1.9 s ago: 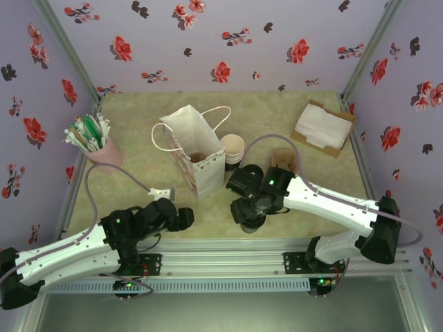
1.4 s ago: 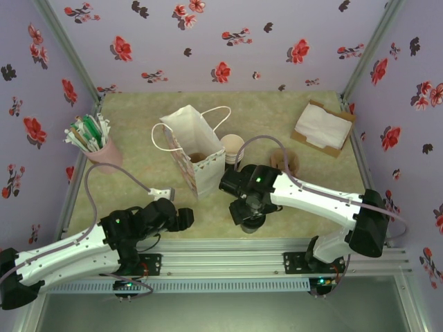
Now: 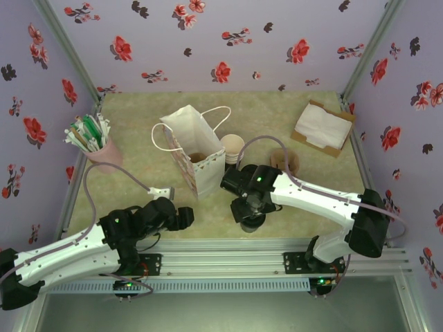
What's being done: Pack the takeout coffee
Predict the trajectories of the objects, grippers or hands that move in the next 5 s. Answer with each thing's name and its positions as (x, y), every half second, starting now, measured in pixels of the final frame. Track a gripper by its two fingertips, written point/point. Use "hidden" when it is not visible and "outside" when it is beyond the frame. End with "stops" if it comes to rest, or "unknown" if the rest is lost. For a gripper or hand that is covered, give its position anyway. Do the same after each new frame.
black lidded coffee cup: (251, 221) (252, 221) (253, 222) (253, 222) (253, 222) (254, 223) (254, 223) (255, 222) (256, 217) (251, 202) (245, 188)
robot's left gripper: (172, 214)/(191, 212) (172, 214)/(191, 212) (172, 213)/(191, 212) (173, 213)/(191, 212) (173, 213)/(191, 212) (173, 213)/(191, 212) (173, 213)/(192, 211) (161, 204)/(181, 200) (134, 175)/(150, 167) (129, 118)/(141, 110) (152, 114)/(161, 109)
robot's right gripper: (242, 215)/(262, 209) (242, 215)/(263, 209) (243, 217)/(264, 210) (244, 217)/(265, 210) (244, 217)/(266, 210) (244, 219)/(266, 212) (245, 219)/(265, 213) (248, 220)/(266, 214) (252, 216)/(270, 210) (251, 208)/(269, 201) (250, 191)/(269, 183)

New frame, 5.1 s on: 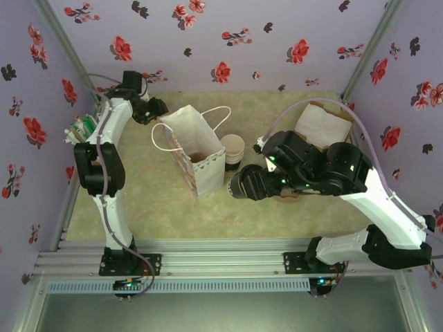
white paper bag with handles: (195, 151) (202, 159) (210, 167) (216, 174) (219, 178) (222, 182) (221, 184) (220, 186) (219, 187) (221, 189) (225, 191)
black lidded coffee cup: (244, 185) (240, 174) (236, 163) (232, 158) (228, 164) (225, 169) (227, 176) (229, 183) (231, 188) (232, 190) (235, 194)
brown pulp cup carrier: (199, 163) (206, 171) (214, 180) (220, 186) (222, 189) (225, 192) (225, 194) (226, 195) (226, 196) hidden hidden
robot's left gripper: (156, 118)/(165, 113) (171, 134)/(179, 130) (187, 144)/(196, 141) (199, 150)/(208, 147) (201, 152)/(212, 149) (194, 151)/(209, 146) (181, 148)/(200, 142) (165, 153)/(184, 146) (150, 170)/(168, 161) (173, 200)/(184, 197) (182, 194)/(193, 191)
robot's right gripper: (248, 186)/(267, 178) (237, 169)/(256, 160) (235, 163)/(255, 154) (236, 162)/(256, 152) (232, 169)/(250, 159) (221, 172)/(239, 162) (223, 178)/(240, 167) (225, 183)/(242, 173) (224, 187)/(240, 176) (226, 191)/(242, 180) (230, 197)/(245, 186)

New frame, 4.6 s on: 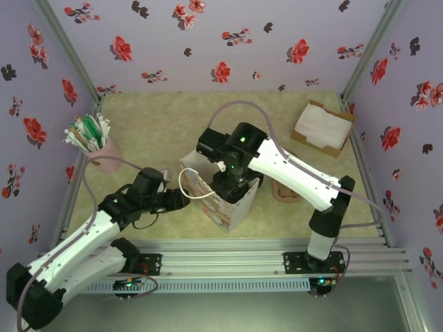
robot's right gripper: (226, 193)/(242, 181) (231, 198)/(246, 187) (231, 197)/(247, 187) (230, 191)/(246, 181) (227, 183)/(244, 172) (230, 189)/(246, 178) (231, 194)/(246, 183) (230, 196)/(246, 185) (229, 197)/(244, 186) stops

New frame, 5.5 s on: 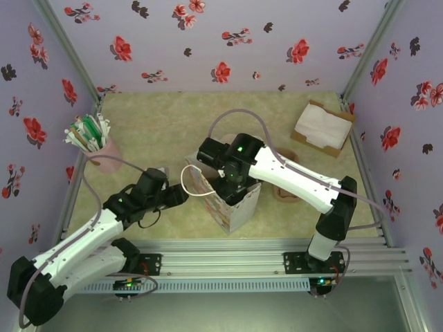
robot's left gripper: (173, 196)/(186, 192) (161, 198)/(180, 191) (156, 199)/(177, 191) stops

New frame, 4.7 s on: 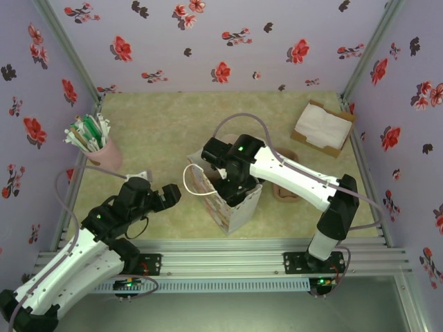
robot's left gripper: (155, 198)/(177, 190) (155, 198)/(177, 190) (156, 198)/(178, 190) (156, 198)/(178, 190) (156, 198)/(178, 190) (157, 198)/(178, 190) (157, 198)/(179, 190) (157, 198)/(179, 189) (157, 198)/(179, 189) (156, 196)/(178, 188) (148, 155)/(174, 153)

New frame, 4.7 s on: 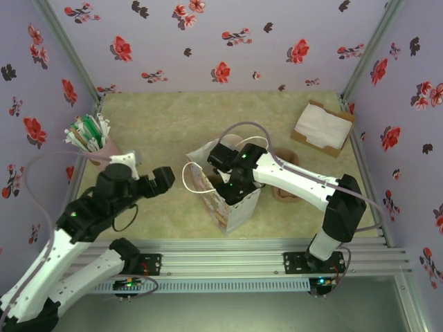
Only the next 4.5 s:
robot's left gripper: (149, 177)/(171, 171) (165, 151)/(191, 153) (185, 150)/(210, 159) (187, 151)/(212, 161) (188, 151)/(213, 160) (187, 152)/(212, 162) stops
robot's right gripper: (224, 203)/(239, 196) (224, 203)/(239, 196) (224, 203)/(239, 196) (224, 203)/(239, 197) (224, 203)/(239, 196) (224, 203)/(239, 196) (223, 202)/(238, 196) (223, 202)/(241, 194) (223, 200)/(243, 190) (221, 197)/(244, 187)

